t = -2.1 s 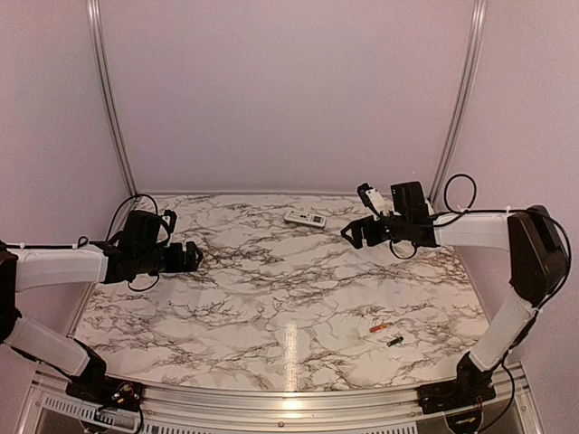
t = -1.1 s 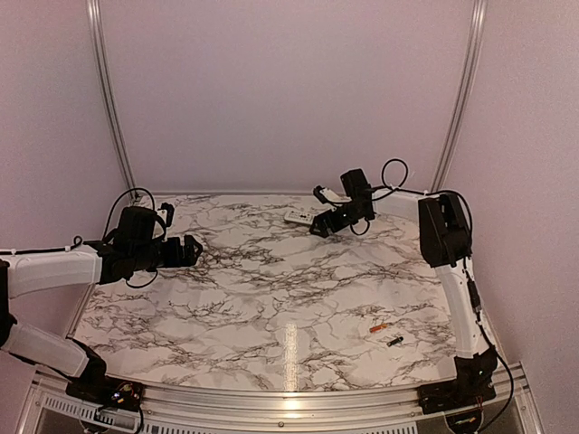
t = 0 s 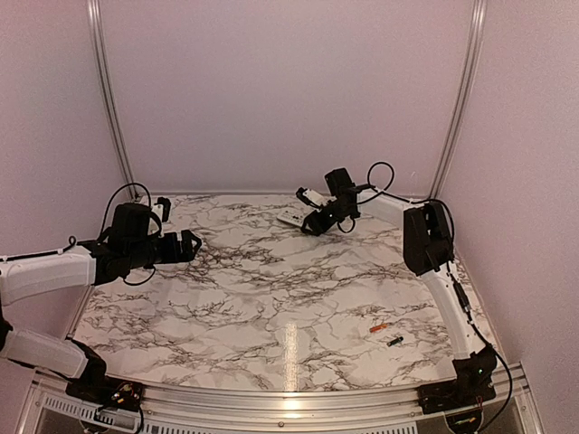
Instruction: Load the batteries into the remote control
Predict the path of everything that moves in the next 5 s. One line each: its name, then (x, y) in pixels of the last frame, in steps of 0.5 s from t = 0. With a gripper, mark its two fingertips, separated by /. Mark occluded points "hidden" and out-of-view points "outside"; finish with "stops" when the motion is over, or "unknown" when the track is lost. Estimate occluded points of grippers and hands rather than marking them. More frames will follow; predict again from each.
white remote control: (296, 221) (293, 230) (290, 246) (293, 269) (289, 301) (289, 306) (288, 303) (281, 279) (277, 250) (282, 253) (281, 256)
robot's left gripper: (171, 245)/(200, 242) (162, 229)/(192, 225) (162, 215)/(189, 215) (231, 250)/(254, 285) (268, 280)/(274, 314) (284, 291)/(285, 313) (282, 301)/(282, 312) (274, 273)/(277, 283) (276, 262)/(278, 270) (284, 267)/(285, 274) (281, 258)/(285, 271)
robot's right gripper: (303, 232)/(313, 224) (304, 243)/(312, 237) (307, 254)/(315, 251) (310, 287)/(315, 286) (308, 308)/(312, 308) (309, 313)/(313, 312) (305, 310)/(310, 308) (310, 260)/(307, 244) (302, 254)/(296, 235) (292, 244)/(287, 234) (287, 244)/(285, 240)

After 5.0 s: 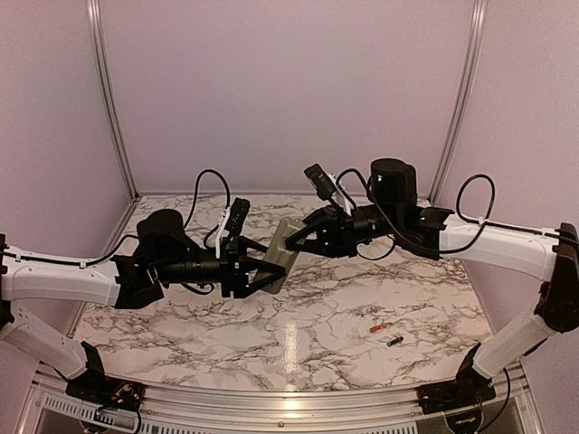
white remote control: (280, 256) (292, 264) (297, 286) (296, 291) (292, 295) (290, 295) (290, 299) stops
grey battery cover: (275, 269) (287, 279) (295, 299) (294, 305) hidden hidden hidden hidden hidden (286, 313) (287, 311)
robot's left gripper: (279, 256)/(284, 271) (254, 251)/(269, 280) (267, 285)/(273, 312) (284, 299)/(287, 325) (285, 300)/(287, 320) (283, 301)/(284, 317) (283, 289)/(287, 310) (285, 301)/(286, 325) (286, 301)/(287, 325) (284, 304)/(284, 323) (283, 292)/(283, 313)
robot's right gripper: (286, 245)/(285, 241) (298, 249)/(299, 249) (299, 272)/(301, 272) (296, 279)/(298, 279) (292, 281)/(294, 282) (289, 282)/(291, 283) (292, 283)/(293, 284) (292, 285)/(293, 286) (291, 287)/(293, 288) (290, 287)/(291, 288) (295, 289)/(297, 291)

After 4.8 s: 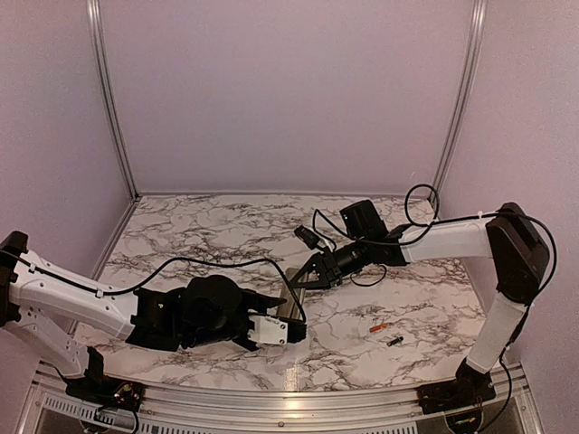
white remote control: (290, 300) (294, 300) (297, 299) (306, 295) (302, 281) (293, 288) (290, 292) (288, 299) (288, 299) (287, 299) (280, 286)
grey battery cover: (286, 312) (289, 310) (285, 308) hidden (219, 323) stops
robot's left gripper: (283, 299)/(283, 318) (283, 295)/(283, 315) (273, 298)/(274, 318) (255, 283)/(264, 306) (256, 264)/(274, 281) (270, 270)/(280, 278) (277, 273)/(283, 280) (278, 273)/(283, 279) (284, 273)/(287, 278) (287, 275)/(289, 279) (276, 258)/(278, 260)
robot's right gripper: (291, 286)/(293, 288) (296, 285)/(298, 288) (300, 282)/(302, 285) (306, 281)/(309, 283) (305, 268)/(308, 270) (293, 276)/(294, 275) (292, 281)/(291, 280) (289, 287)/(288, 285) (289, 289)/(287, 286) (289, 290)/(287, 288) (294, 277)/(291, 271)

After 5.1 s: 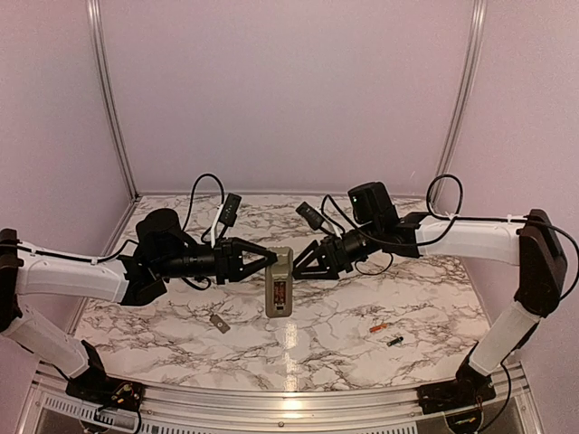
white remote control: (279, 282) (272, 270) (269, 262) (269, 262) (269, 266) (270, 273) (273, 281) (262, 283) (250, 278) (248, 276) (252, 282)
robot's left gripper: (274, 255)/(275, 257) (260, 242)/(261, 243) (254, 235)/(254, 236) (253, 235)/(253, 236) (256, 240)/(256, 242) (265, 245)/(266, 248) (272, 260)/(272, 261) (259, 264)/(260, 265) (238, 256)/(239, 255) (237, 255)/(238, 255) (242, 261)/(243, 261)
robot's right gripper: (294, 276)/(291, 270) (287, 283)/(281, 278) (282, 278)/(278, 275) (276, 276)/(273, 274) (276, 279)/(275, 278) (278, 284)/(277, 283) (283, 294)/(281, 293) (286, 278)/(286, 272) (335, 250)/(359, 234) (356, 292)/(375, 280) (367, 330)/(388, 318)

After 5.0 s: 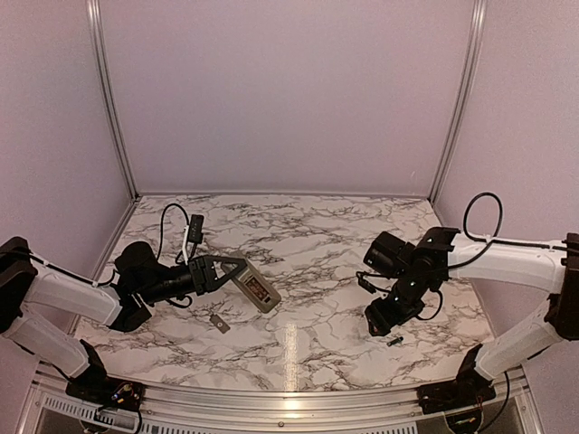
white remote control: (252, 282) (252, 282) (249, 276) (249, 275) (248, 275) (247, 273) stops
robot's left gripper: (243, 262)/(244, 262) (243, 260)/(244, 261) (240, 255)/(240, 255) (239, 254)/(239, 254) (238, 253)/(238, 254) (237, 252)/(237, 253) (235, 250)/(235, 250) stops
robot's right gripper: (371, 333)/(392, 321) (390, 342)/(408, 331) (390, 350)/(407, 338) (395, 350)/(411, 337) (390, 348)/(403, 336) (386, 345)/(397, 333) (380, 339)/(391, 328) (370, 329)/(393, 318) (384, 345)/(413, 337) (379, 335)/(404, 331) (383, 340)/(407, 336)

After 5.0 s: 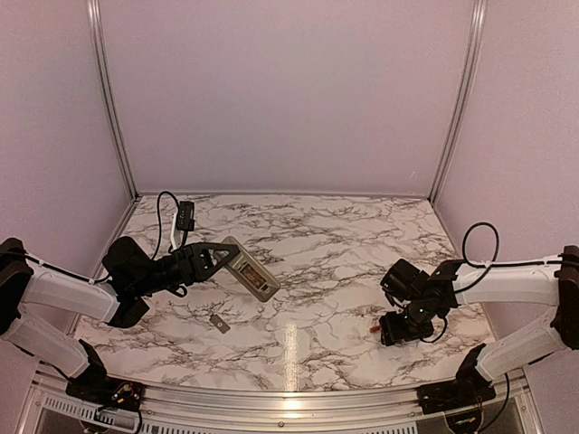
white remote control: (248, 269) (248, 269) (248, 269) (247, 268) (239, 257) (233, 253) (233, 254) (232, 253) (230, 249) (223, 247) (210, 250)
robot's left gripper: (238, 247)/(237, 248) (238, 247)/(237, 248) (238, 247)/(237, 248) (238, 247)/(237, 248) (226, 235)/(225, 235) (221, 235)/(221, 235) (221, 235)/(221, 234) (221, 233)/(221, 232) (219, 230)/(219, 230) (213, 227)/(214, 226) (193, 235)/(194, 232)
robot's right gripper: (383, 340)/(407, 336) (384, 340)/(403, 336) (382, 341)/(396, 339) (376, 340)/(390, 337) (328, 309)/(342, 305) (310, 309)/(325, 305) (298, 319)/(327, 306) (313, 326)/(332, 301) (317, 319)/(328, 296) (314, 318)/(319, 302) (311, 314)/(313, 308)

